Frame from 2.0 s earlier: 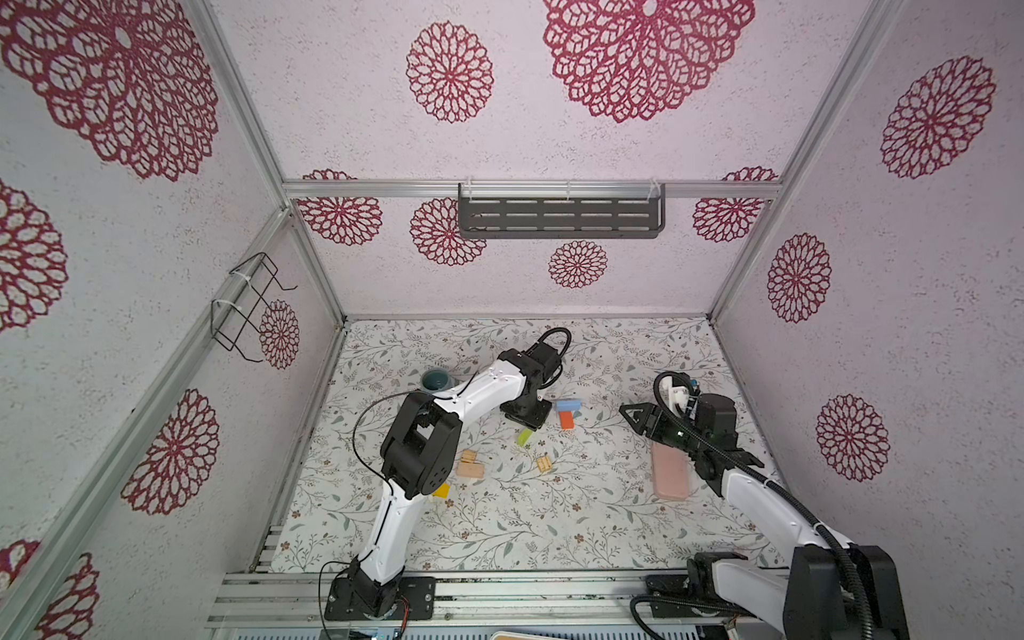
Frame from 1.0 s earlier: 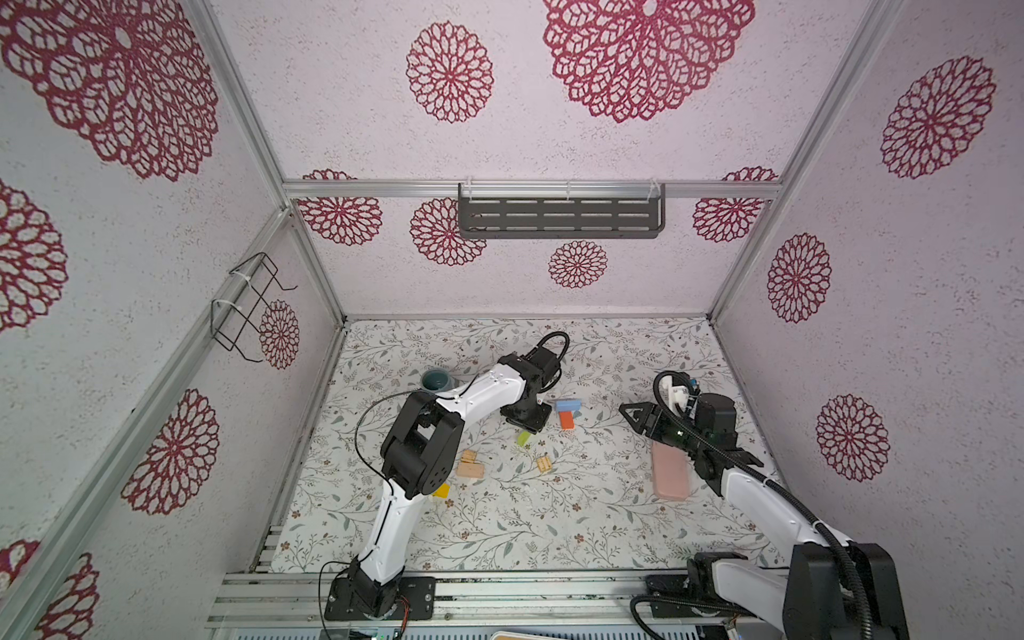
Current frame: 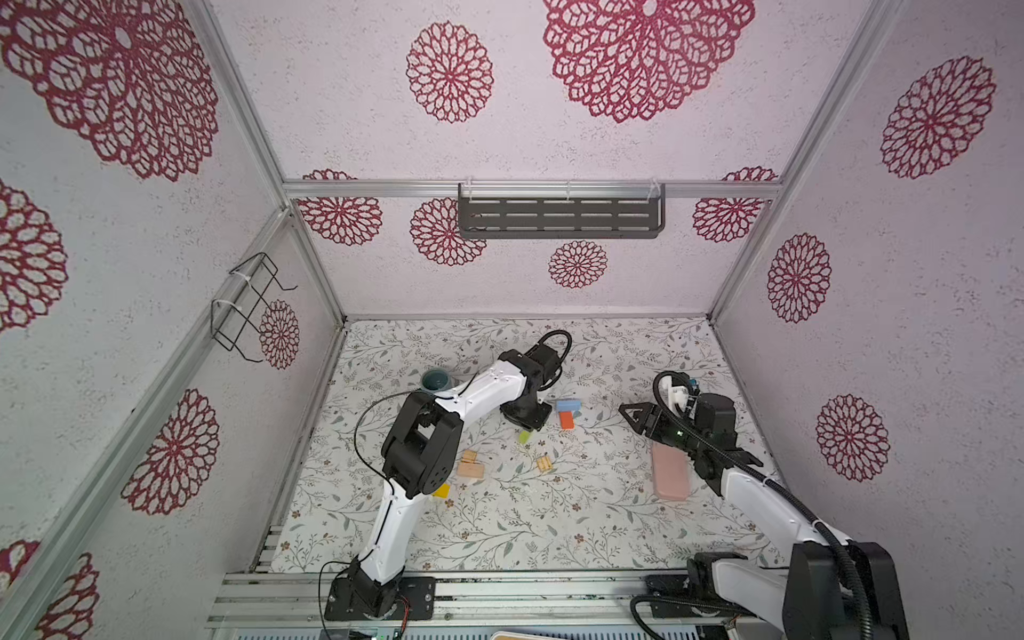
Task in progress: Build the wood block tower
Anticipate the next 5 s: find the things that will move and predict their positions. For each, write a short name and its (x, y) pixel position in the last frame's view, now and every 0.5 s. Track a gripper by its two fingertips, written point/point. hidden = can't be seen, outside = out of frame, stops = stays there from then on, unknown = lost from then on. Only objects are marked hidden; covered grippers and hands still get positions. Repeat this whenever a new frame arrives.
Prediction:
green block: (525, 432) hidden hidden hidden (560, 418) (565, 415) stops
robot's left gripper: (527, 426)/(532, 429) (569, 404)/(573, 410) (560, 412)/(563, 418) (560, 414)/(563, 420) (562, 412)/(564, 418) (570, 410)/(571, 416) stops

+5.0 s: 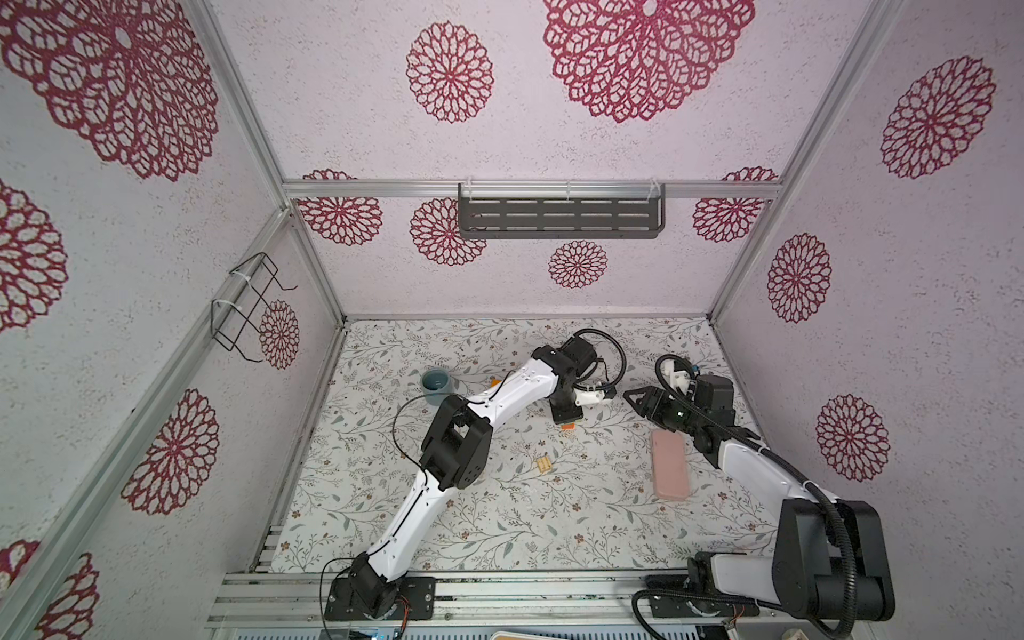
robot's left gripper: (572, 415)/(573, 420) (572, 412)/(574, 421) (571, 408)/(574, 423) (564, 397)/(572, 428) (555, 370)/(571, 410) (470, 397)/(511, 421) (431, 425)/(476, 426) (416, 423)/(444, 416) (400, 448)/(442, 434) (401, 456)/(442, 444) (404, 458)/(446, 446)
robot's right gripper: (624, 394)/(636, 401) (624, 394)/(636, 401) (624, 393)/(636, 401) (623, 394)/(635, 401) (624, 390)/(639, 396) (593, 404)/(613, 406) (554, 401)/(576, 398) (534, 386)/(553, 382) (494, 384)/(519, 379) (483, 387)/(508, 385) (476, 387)/(499, 385)

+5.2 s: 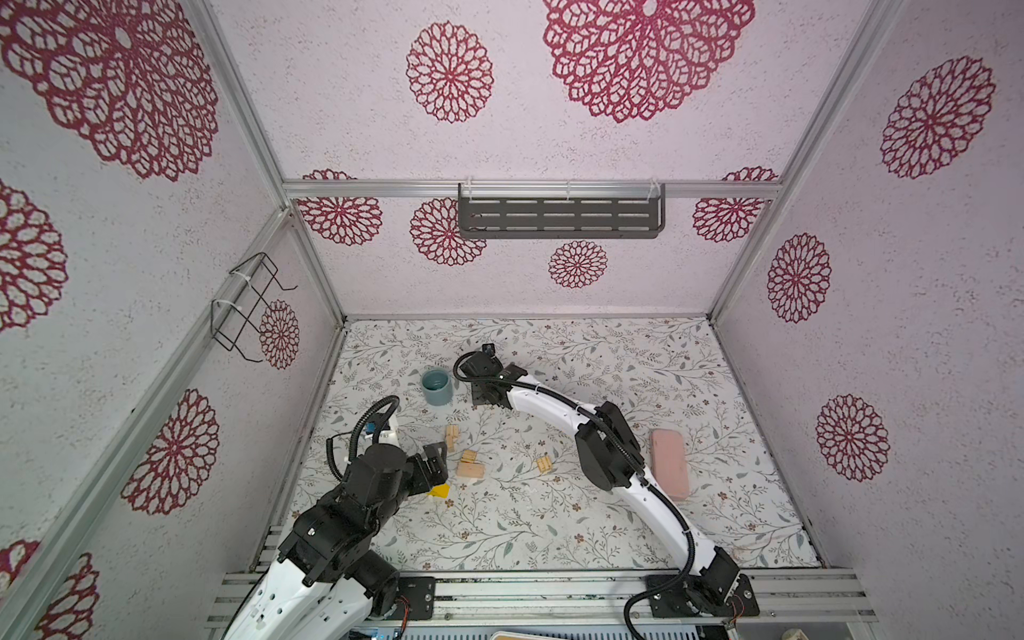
robot's left gripper: (404, 458)/(446, 446) (404, 458)/(446, 447) (395, 452)/(437, 437) (416, 432)/(459, 420) (427, 419)/(470, 407) (427, 418)/(469, 406) (426, 423)/(467, 411) stops
robot's right gripper: (481, 389)/(501, 387) (494, 393)/(505, 392) (501, 377)/(513, 375) (567, 374)/(581, 373) (577, 388)/(590, 388) (570, 396)/(583, 396) (573, 401)/(585, 401) stops

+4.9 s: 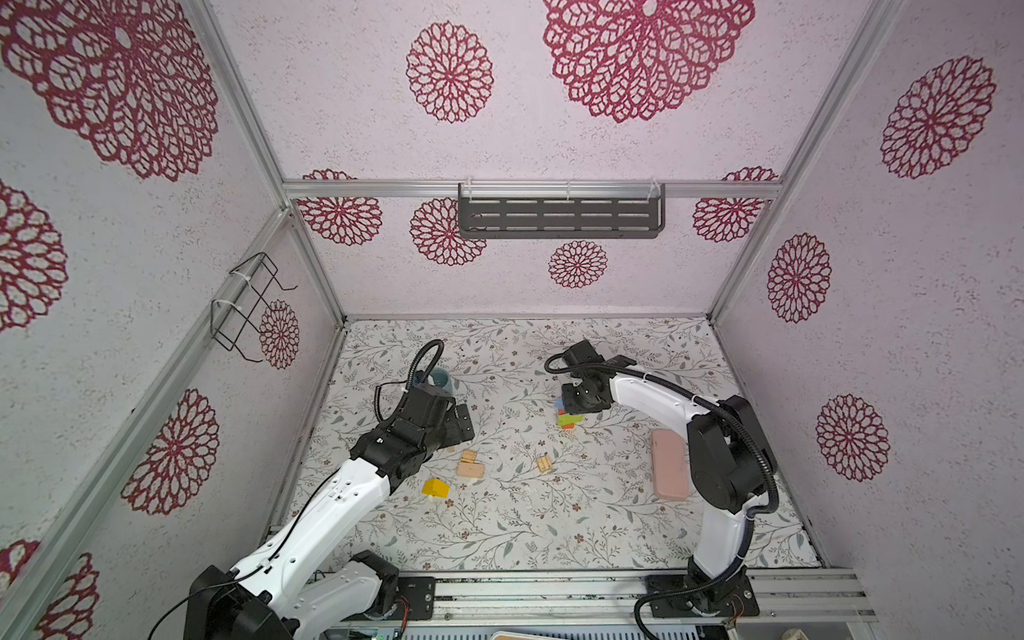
robot's left gripper: (427, 427)/(467, 416) (426, 427)/(467, 416) (426, 427)/(467, 415) (426, 414)/(465, 404) (442, 439)/(462, 431) (450, 470)/(483, 456) (458, 479)/(490, 461) (460, 484)/(490, 463) (456, 473)/(483, 451) (464, 458)/(491, 438) (469, 450)/(495, 435)
robot's right gripper: (571, 405)/(583, 404) (570, 406)/(582, 405) (568, 406)/(584, 405) (568, 400)/(589, 398) (583, 392)/(617, 392) (588, 392)/(625, 394) (589, 391)/(623, 395) (588, 388)/(621, 394) (598, 380)/(633, 387) stops

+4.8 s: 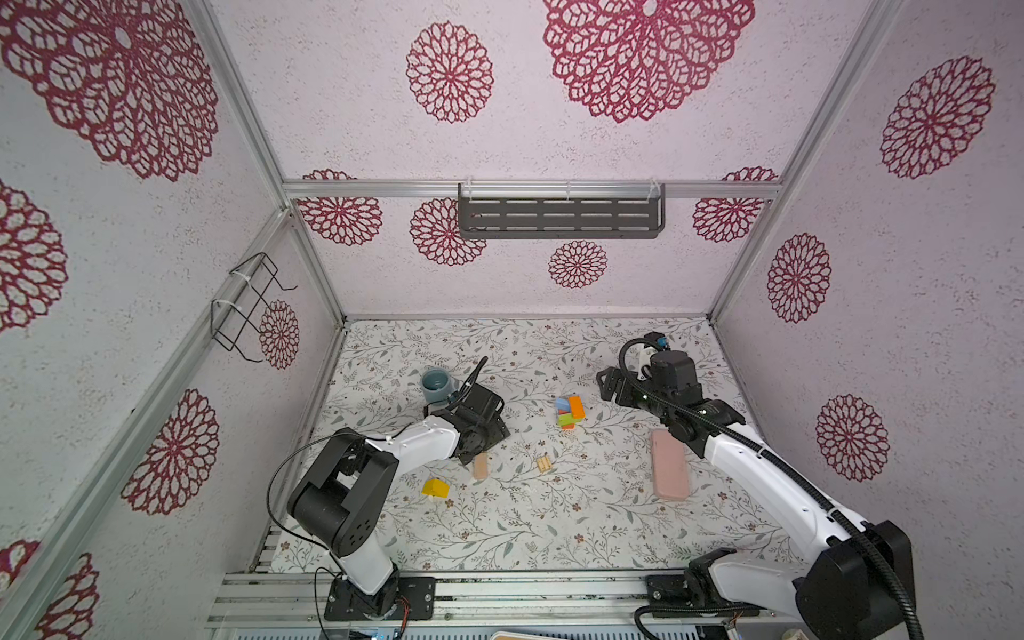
robot's left gripper: (474, 449)/(501, 430) (461, 445)/(482, 436) (466, 457)/(491, 451) (473, 463)/(497, 458) (477, 465)/(497, 462) (470, 467)/(491, 464) (471, 470)/(490, 468) (480, 458)/(493, 456) (504, 419)/(517, 416) (529, 408)/(542, 407) (545, 409)/(557, 407)
robot's right gripper: (599, 376)/(634, 382) (596, 379)/(631, 385) (590, 380)/(625, 385) (588, 382)/(622, 386) (586, 385)/(620, 388) (584, 387)/(618, 390) (584, 387)/(618, 390) (584, 387)/(617, 390) (593, 396)/(627, 402) (614, 400)/(647, 412) (613, 398)/(644, 409)

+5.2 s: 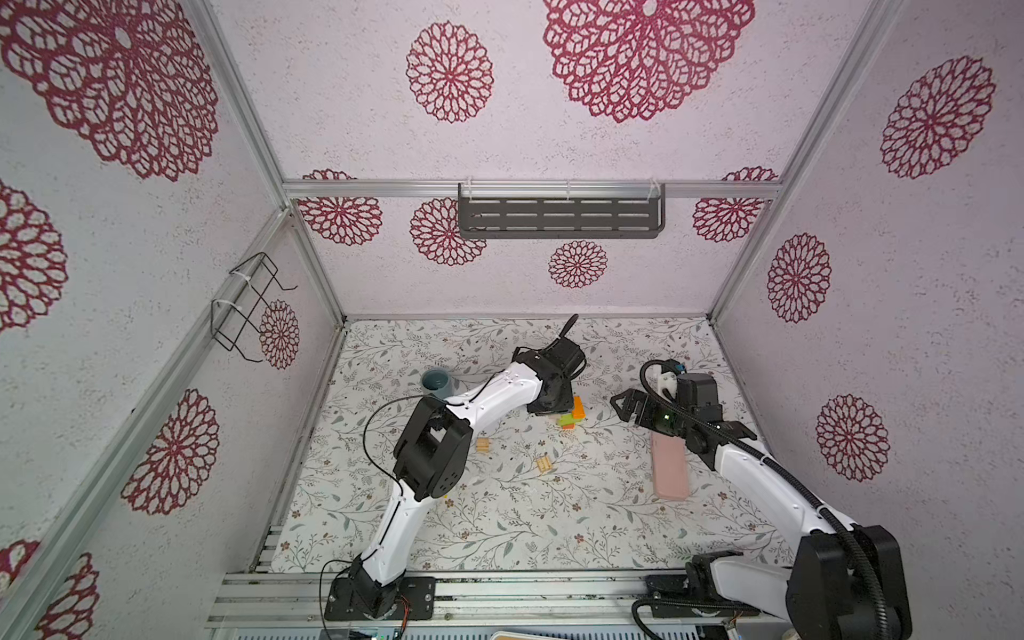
robot's left gripper: (549, 409)/(561, 407) (556, 406)/(568, 404) (557, 406)/(569, 404) (557, 406)/(569, 404) (558, 408)/(570, 406) (556, 408)/(571, 406) (551, 406)/(571, 404) (530, 387)/(560, 384) (453, 433)/(496, 428) (412, 449)/(455, 436) (415, 457)/(457, 444)
robot's right gripper: (612, 400)/(643, 411) (610, 400)/(640, 411) (610, 400)/(639, 410) (610, 402)/(638, 412) (609, 402)/(638, 412) (609, 401)/(638, 411) (610, 403)/(638, 413) (600, 404)/(629, 412) (557, 420)/(586, 417) (530, 461)/(557, 451) (530, 465)/(553, 456)

